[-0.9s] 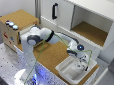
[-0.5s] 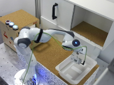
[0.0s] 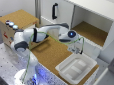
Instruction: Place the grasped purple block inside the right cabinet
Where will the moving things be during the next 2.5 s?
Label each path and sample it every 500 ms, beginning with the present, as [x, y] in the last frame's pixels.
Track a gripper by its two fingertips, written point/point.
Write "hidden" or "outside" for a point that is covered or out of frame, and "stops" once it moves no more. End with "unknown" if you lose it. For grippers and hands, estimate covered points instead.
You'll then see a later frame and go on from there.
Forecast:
gripper: [78, 41]/[75, 40] [80, 35]/[77, 34] [83, 32]/[81, 31] [85, 31]/[83, 31] [85, 33]/[81, 31] [79, 38]/[72, 35]

